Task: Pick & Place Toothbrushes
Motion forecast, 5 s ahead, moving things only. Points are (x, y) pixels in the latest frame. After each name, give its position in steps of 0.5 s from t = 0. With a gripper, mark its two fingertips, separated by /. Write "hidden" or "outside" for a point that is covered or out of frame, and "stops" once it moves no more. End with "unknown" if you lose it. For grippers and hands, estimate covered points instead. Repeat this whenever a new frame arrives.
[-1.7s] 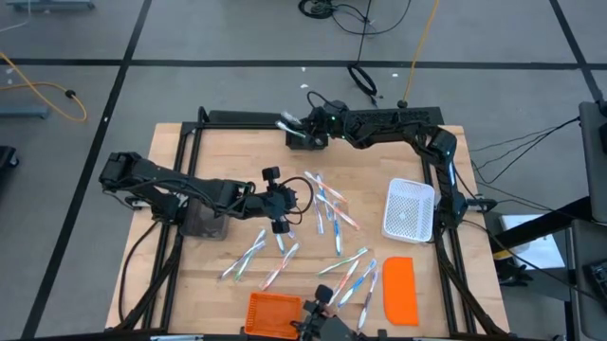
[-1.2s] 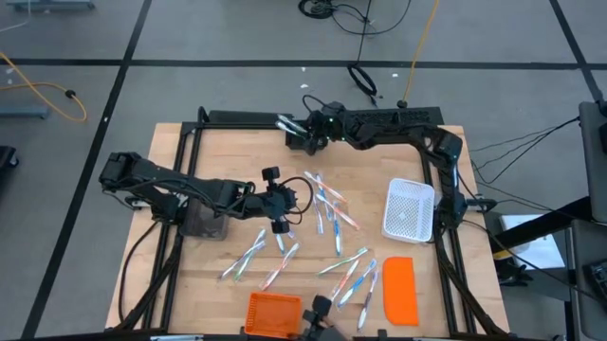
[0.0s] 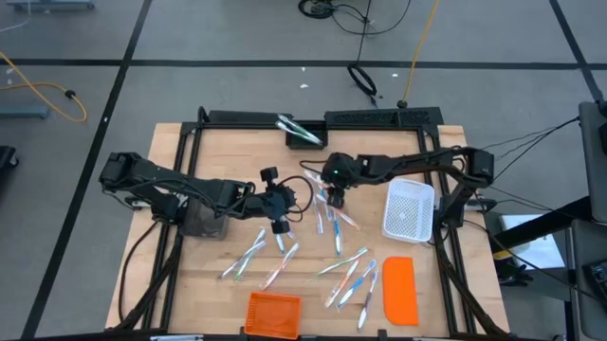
orange and white toothbrush: (326, 188) (326, 188) (326, 188) (326, 188) (326, 188) (326, 188) (326, 188) (326, 188) (325, 188) (323, 182) (321, 175)
robot's left gripper: (295, 193)/(296, 198) (296, 201)/(297, 207) (298, 207)/(299, 213) (301, 208)/(302, 214) (302, 208)/(302, 214) (302, 208)/(302, 214) (302, 208)/(302, 214) (302, 208)/(302, 214) (302, 208)/(302, 214) (302, 208)/(303, 214) (306, 206)/(307, 212)
robot's right gripper: (328, 189)/(330, 180) (338, 194)/(341, 185) (339, 197)/(342, 188) (339, 195)/(343, 186) (339, 195)/(343, 186) (339, 196)/(343, 187) (338, 199)/(342, 190) (337, 197)/(341, 188) (336, 199)/(340, 191) (338, 195)/(338, 194) (335, 183)/(335, 182)

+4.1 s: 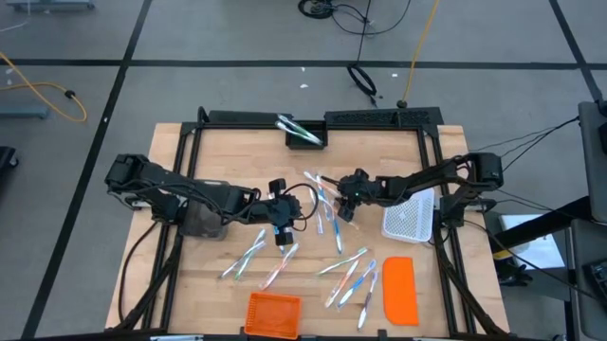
orange and white toothbrush: (325, 188) (323, 181) (321, 176) (324, 180) (328, 183) (326, 185) (324, 186) (307, 187) (290, 189) (272, 190) hidden
robot's left gripper: (302, 208)/(302, 214) (302, 208)/(303, 214) (308, 205)/(309, 211) (322, 194)/(323, 200) (328, 186)/(330, 194) (329, 178)/(334, 195) (330, 175)/(334, 189) (334, 187)/(334, 189) (327, 188)/(327, 188) (291, 184)/(291, 184) (248, 185)/(249, 185)
robot's right gripper: (336, 199)/(339, 192) (338, 194)/(338, 193) (335, 179)/(335, 179) (339, 181)/(339, 180) (340, 191)/(340, 190) (339, 190)/(340, 189) (336, 191)/(336, 190) (336, 193)/(336, 191) stops

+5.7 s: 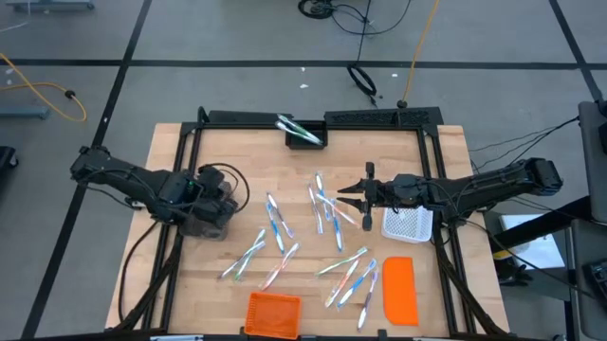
robot's left gripper: (218, 189)/(219, 190) (212, 195)/(212, 195) (201, 207)/(203, 208) (201, 205)/(206, 207) (203, 195)/(211, 199) (211, 188)/(220, 192) (225, 188)/(232, 193) stops
robot's right gripper: (337, 197)/(337, 192) (337, 197)/(337, 192) (337, 197)/(338, 192) (337, 197)/(338, 192) (333, 205)/(333, 200) (313, 228)/(312, 223) (303, 253)/(300, 248) (299, 254)/(295, 244) (298, 254)/(293, 244) (297, 257)/(293, 247) (297, 250)/(296, 249)

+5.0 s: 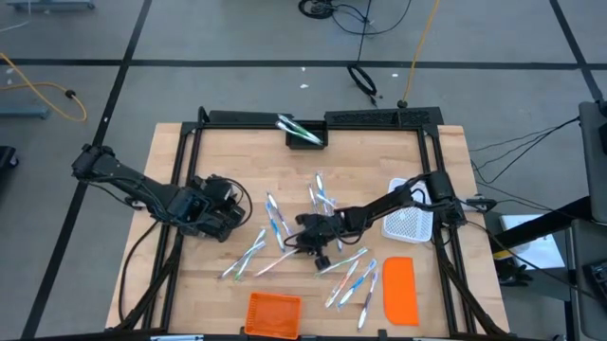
red and white toothbrush: (278, 261) (279, 237) (280, 206) (278, 186) (276, 182) (276, 182) (276, 183) (276, 185) (265, 182) (236, 180) (204, 185)
robot's left gripper: (228, 189)/(236, 194) (232, 190)/(239, 196) (235, 188)/(242, 194) (249, 182)/(256, 189) (270, 184)/(275, 193) (274, 174)/(279, 183) (282, 182)/(283, 185) (283, 184)/(283, 184) (273, 181)/(274, 181) (244, 175)/(244, 175) (219, 178)/(219, 179)
robot's right gripper: (297, 250)/(296, 249) (296, 238)/(295, 237) (300, 197)/(300, 196) (299, 184)/(299, 183) (297, 182)/(297, 181) (297, 183)/(297, 182) (297, 183)/(297, 182) (297, 184)/(297, 180) (299, 189)/(299, 179) (303, 193)/(303, 182) (304, 194)/(304, 183)

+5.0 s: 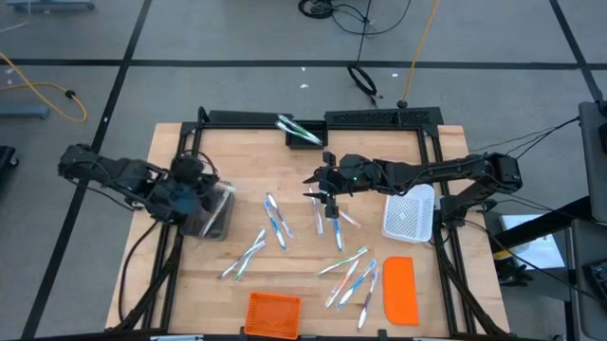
red and white toothbrush: (204, 185) (192, 194) (201, 198) (209, 202) stops
robot's left gripper: (219, 178)/(219, 179) (197, 193)/(197, 194) (195, 203)/(197, 205) (195, 203)/(201, 208) (194, 194)/(204, 204) (230, 208)/(236, 219) (239, 228)/(245, 239) (245, 238)/(250, 249) (248, 244)/(253, 255) (250, 246)/(256, 256) (252, 246)/(255, 252)
robot's right gripper: (304, 194)/(304, 183) (306, 195)/(306, 185) (309, 198)/(309, 188) (311, 200)/(311, 191) (311, 200)/(311, 191) (311, 200)/(311, 191) (312, 201)/(312, 192) (319, 214)/(319, 205) (321, 220)/(320, 211) stops

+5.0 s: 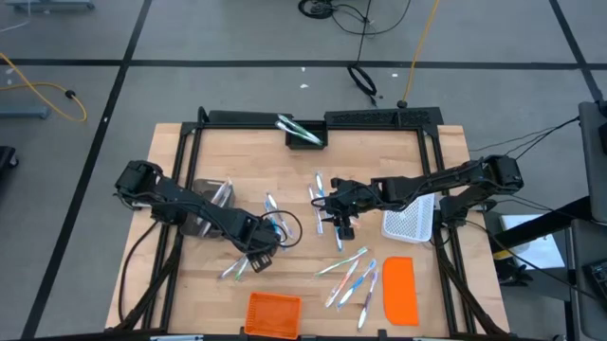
purple and white toothbrush: (242, 260) hidden hidden hidden hidden (303, 203) (309, 208) (320, 221) stops
robot's left gripper: (252, 246)/(255, 252) (252, 248)/(252, 248) (256, 241)/(256, 241) (270, 215)/(270, 215) (287, 192)/(287, 192) (312, 194)/(312, 194) (313, 196)/(313, 196) (313, 196)/(313, 196) (304, 196)/(304, 197) (301, 202)/(302, 204) (310, 206)/(314, 214)
robot's right gripper: (321, 220)/(320, 211) (321, 220)/(320, 211) (320, 220)/(320, 211) (320, 220)/(319, 211) (310, 214)/(309, 205) (307, 207)/(308, 198) (307, 202)/(307, 193) (307, 198)/(307, 197) (320, 208)/(320, 206) (324, 214)/(324, 205) (326, 207)/(327, 198)

